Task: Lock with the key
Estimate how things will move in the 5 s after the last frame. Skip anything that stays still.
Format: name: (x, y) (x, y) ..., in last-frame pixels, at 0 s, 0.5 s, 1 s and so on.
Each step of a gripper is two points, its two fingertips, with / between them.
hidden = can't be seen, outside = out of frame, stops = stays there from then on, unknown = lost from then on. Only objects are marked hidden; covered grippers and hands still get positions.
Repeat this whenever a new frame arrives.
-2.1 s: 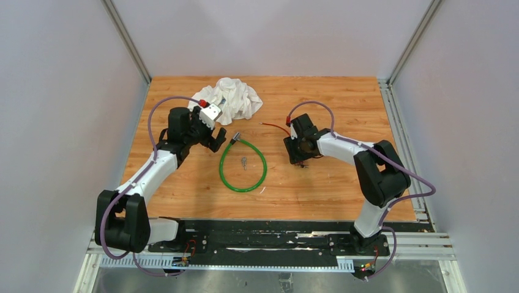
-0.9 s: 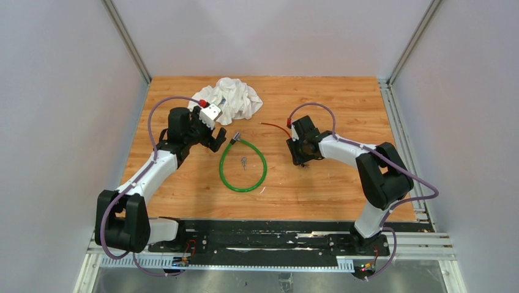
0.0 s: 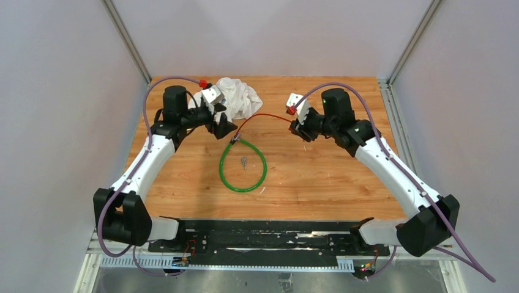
small silver keys: (304, 146) (304, 147) (305, 148) hidden (285, 148) (281, 147) stops
robot's left gripper: (226, 109)/(238, 126) (238, 131)/(242, 138) (242, 139)/(243, 140) (251, 136)/(251, 136) (267, 114)/(267, 114) (265, 113)/(265, 113) (263, 110)/(263, 111) (267, 116)/(267, 116) (272, 120)/(272, 120) stops
robot's right gripper: (292, 131)/(296, 123) (292, 136)/(295, 128) (293, 139)/(296, 131) (294, 141)/(297, 133) (283, 140)/(287, 133) (271, 141)/(273, 135) (267, 140)/(269, 133) (275, 142)/(276, 135) stops

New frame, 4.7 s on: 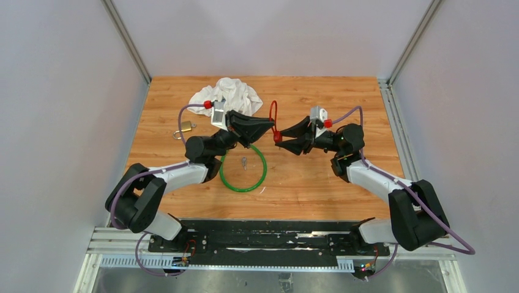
red cable lock: (275, 123) (274, 122) (272, 122) (270, 121) (269, 121) (269, 121) (269, 121) (268, 119) (259, 109) (258, 115) (257, 121)
small silver keys: (280, 146) (280, 146) (280, 145) (281, 144) hidden hidden hidden hidden (275, 126) (276, 132) (276, 139)
robot's left gripper: (274, 121)/(274, 121) (273, 122)/(273, 122) (271, 121)/(271, 122) (270, 123)/(274, 128) (274, 121)/(282, 125) (274, 130)/(282, 131) (279, 131)/(282, 131) (277, 129)/(280, 129) (269, 116)/(271, 117) (270, 128)/(270, 131) (269, 130)/(269, 134)
robot's right gripper: (275, 142)/(276, 134) (275, 140)/(277, 132) (275, 139)/(277, 132) (276, 137)/(278, 130) (275, 136)/(278, 128) (276, 137)/(279, 130) (276, 136)/(279, 129) (276, 135)/(282, 124) (277, 143)/(282, 127) (275, 144)/(275, 132) (275, 146)/(274, 138)

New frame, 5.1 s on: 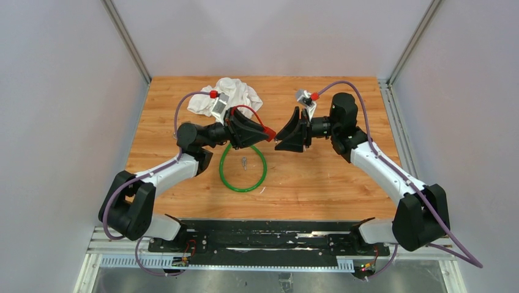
robot's right gripper: (275, 147)/(274, 139) (273, 146)/(272, 141) (273, 145)/(272, 143) (274, 138)/(275, 136) (277, 138)/(281, 129) (276, 142)/(279, 132) (275, 139)/(276, 134) stops

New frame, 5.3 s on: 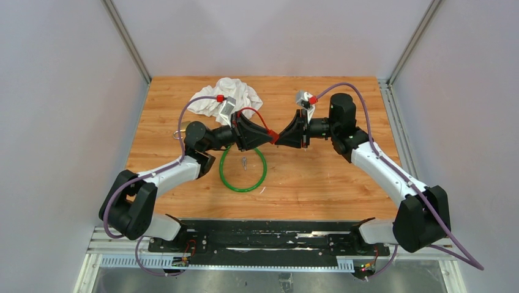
red cable lock: (261, 125) (261, 126) (261, 128) (261, 129) (259, 130) (257, 130) (253, 125) (251, 121) stops
small silver keys: (278, 146) (278, 147) (278, 149) (277, 150) (277, 151) (277, 151) (277, 154) (282, 143) (291, 148) (299, 169) (301, 172)
robot's left gripper: (272, 133)/(273, 136) (272, 134)/(273, 137) (272, 136)/(273, 140) (272, 137)/(273, 140) (271, 138)/(271, 142) (270, 137)/(270, 141) (266, 130)/(267, 134) (261, 124)/(263, 127) (260, 124)/(262, 126) (259, 125)/(261, 128) (261, 128)/(264, 131)
robot's right gripper: (275, 141)/(275, 139) (275, 143)/(275, 141) (275, 145)/(275, 144) (275, 146)/(275, 145) (275, 146)/(275, 146) (275, 147)/(275, 146) (275, 151)/(275, 150) (279, 134)/(279, 134) (290, 147)/(291, 147) (298, 168)/(299, 167) (303, 159)/(310, 155)

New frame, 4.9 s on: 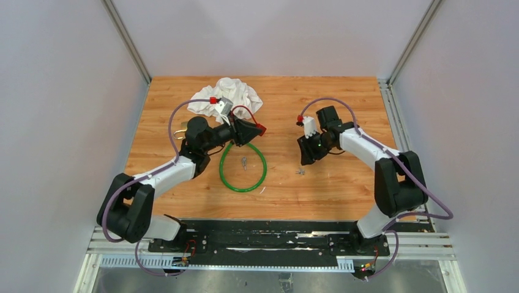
red cable lock: (251, 120) (275, 128) (282, 136) (290, 144) (295, 149) stops
robot's left gripper: (259, 127)/(262, 129) (282, 136)/(284, 137) (297, 150)/(299, 150) (299, 158)/(301, 158) (298, 158)/(301, 158) (295, 157)/(301, 158) (289, 153)/(298, 155) (274, 128)/(285, 135) (236, 112)/(253, 127) (189, 115)/(209, 124) (175, 125)/(192, 130)
robot's right gripper: (302, 163)/(308, 159) (322, 141)/(330, 137) (323, 142)/(331, 138) (322, 143)/(329, 139) (321, 144)/(329, 140) (321, 144)/(328, 140) (321, 145)/(328, 141) (322, 145)/(331, 140) (331, 138)/(348, 130) stops

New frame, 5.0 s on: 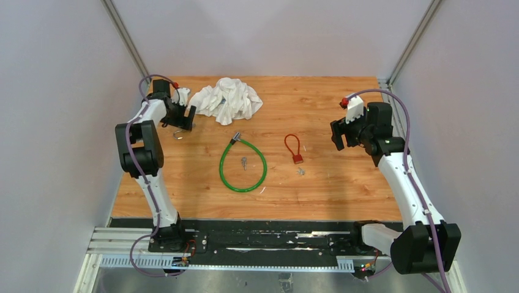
brass padlock: (184, 129) (184, 129) (183, 130) (185, 134) (187, 136) (195, 138) (212, 142) (229, 146) (240, 151) (245, 155) (245, 156)
robot's left gripper: (174, 124)/(192, 129) (180, 124)/(195, 131) (183, 126)/(196, 133) (183, 132)/(195, 140) (183, 129)/(195, 136) (188, 131)/(194, 136) (197, 131)/(203, 137) (227, 129)/(232, 138) (251, 140)/(254, 151) stops
robot's right gripper: (333, 138)/(351, 129) (332, 138)/(350, 130) (332, 139)/(350, 130) (332, 139)/(349, 130) (331, 139)/(349, 130) (331, 139)/(348, 130) (322, 140)/(337, 131) (284, 132)/(292, 126) (264, 135)/(268, 135) (254, 144)/(257, 143) (252, 148)/(254, 148)

